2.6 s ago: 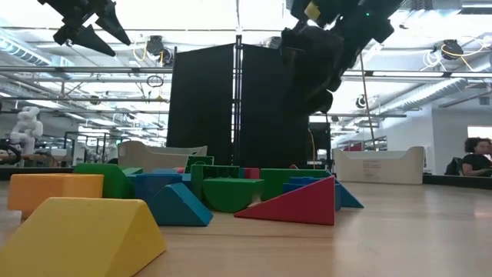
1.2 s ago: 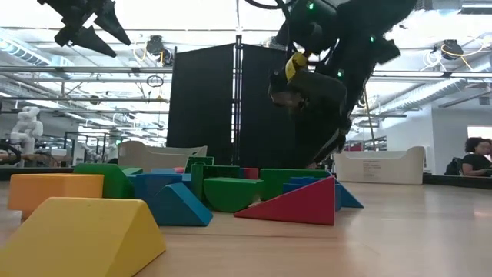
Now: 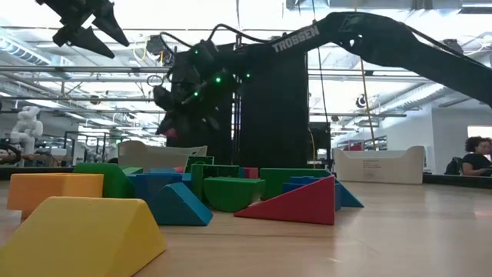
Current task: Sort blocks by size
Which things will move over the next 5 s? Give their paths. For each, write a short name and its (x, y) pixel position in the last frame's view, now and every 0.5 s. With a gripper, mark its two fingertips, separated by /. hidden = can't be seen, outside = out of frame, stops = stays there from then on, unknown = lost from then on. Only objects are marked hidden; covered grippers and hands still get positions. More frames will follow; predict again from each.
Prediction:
robot's left gripper: (115, 58)/(129, 47) (113, 62)/(125, 50) (120, 107)/(129, 92) (127, 137)/(140, 124) (128, 70)/(140, 52) (117, 43)/(129, 24) (116, 44)/(128, 25) (114, 47)/(126, 28) stops
robot's right gripper: (165, 134)/(173, 138) (169, 119)/(185, 134) (225, 22)/(232, 34) (251, 22)/(258, 32) (222, 3)/(221, 18) (127, 88)/(129, 97) (111, 156)/(118, 157) (121, 169)/(126, 165) (118, 179)/(119, 171) (125, 180)/(125, 177) (128, 173)/(128, 173)

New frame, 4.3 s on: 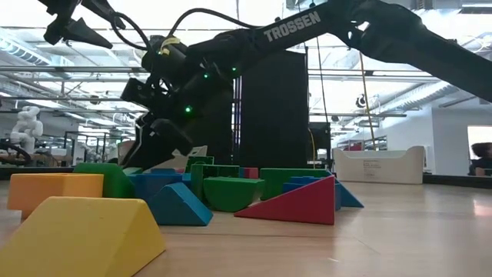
flat blue block: hidden hidden hidden hidden hidden hidden hidden hidden hidden (220, 132) (303, 98)
robot's right gripper: (121, 179)/(120, 174) (127, 178)/(127, 178) (139, 131)/(139, 131) (165, 109)/(165, 109) (167, 112)/(174, 114) (147, 129)/(151, 133) (145, 165)/(155, 162) (155, 187)/(163, 184) (164, 186)/(167, 185) (241, 112)/(242, 112) (316, 91)/(318, 92)

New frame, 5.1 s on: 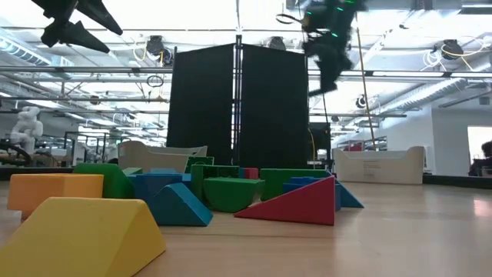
flat blue block: (320, 91) (361, 137) hidden hidden hidden hidden hidden hidden hidden hidden hidden
long red block: hidden hidden hidden hidden hidden hidden hidden (268, 141) (336, 95) hidden hidden
robot's right gripper: (328, 96)/(330, 97) (366, 143)/(372, 143) (349, 136)/(366, 138) (290, 113)/(291, 121) (283, 173)/(280, 175) (283, 193)/(280, 189) (285, 213)/(284, 210) (276, 145)/(279, 146) (345, 89)/(349, 89) (383, 127)/(389, 126) (402, 151)/(411, 150)

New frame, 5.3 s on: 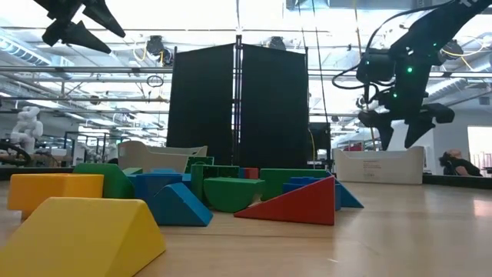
red rectangular block: hidden hidden hidden hidden hidden hidden (291, 160) (347, 117) hidden hidden hidden
robot's right gripper: (391, 153)/(413, 152) (304, 91)/(310, 107) (310, 164)/(318, 171) (321, 189)/(327, 194) (318, 214)/(324, 214) (316, 211)/(317, 210) (309, 171)/(311, 172) (361, 125)/(363, 125) (405, 132)/(408, 131) (401, 155)/(415, 152) (312, 85)/(318, 94)

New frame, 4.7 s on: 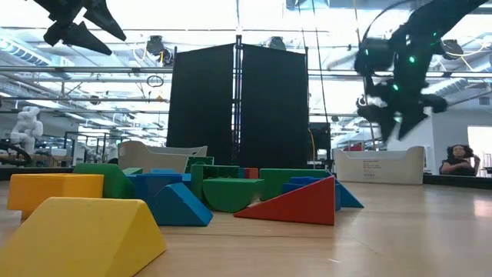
long green block: (294, 185) (294, 185) (294, 185) (294, 185) (294, 185) (294, 185) (294, 185) (298, 185) (304, 172) (264, 119) (297, 93)
blue triangular block: (338, 192) (338, 192) (338, 192) (338, 192) (338, 192) (338, 192) (338, 192) (343, 192) (364, 192) stops
robot's left gripper: (113, 54)/(126, 40) (113, 53)/(126, 40) (114, 52)/(128, 38) (117, 51)/(129, 36) (133, 30)/(140, 7) outside outside outside outside outside outside
robot's right gripper: (387, 145)/(401, 143) (301, 66)/(305, 76) (287, 48)/(288, 63) (262, 51)/(264, 75) outside (255, 11)/(255, 25) (281, 86)/(278, 105) (272, 185)/(274, 183) (324, 197)/(320, 194) (246, 95)/(252, 96) (288, 22)/(294, 24)

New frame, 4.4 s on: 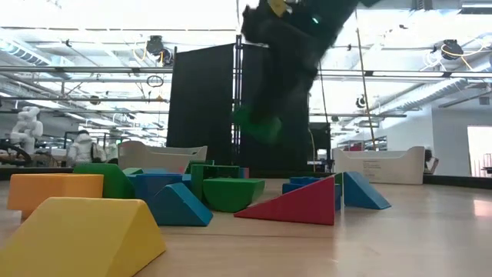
long green block: (258, 125) (290, 98) (323, 71) (351, 57) (363, 91) (375, 123) (386, 145) hidden hidden hidden hidden
robot's left gripper: outside outside outside outside (153, 28)/(165, 14) (163, 6)/outside (164, 9)/outside (171, 3)/outside outside outside outside
robot's right gripper: (251, 122)/(255, 123) (274, 36)/(280, 37) (362, 8)/(369, 8) (322, 50)/(328, 52) (355, 66)/(361, 65) (377, 132)/(385, 132) (383, 149)/(399, 146) (328, 124)/(342, 132) (327, 112)/(326, 127) (319, 173)/(319, 180) (314, 223)/(319, 220)

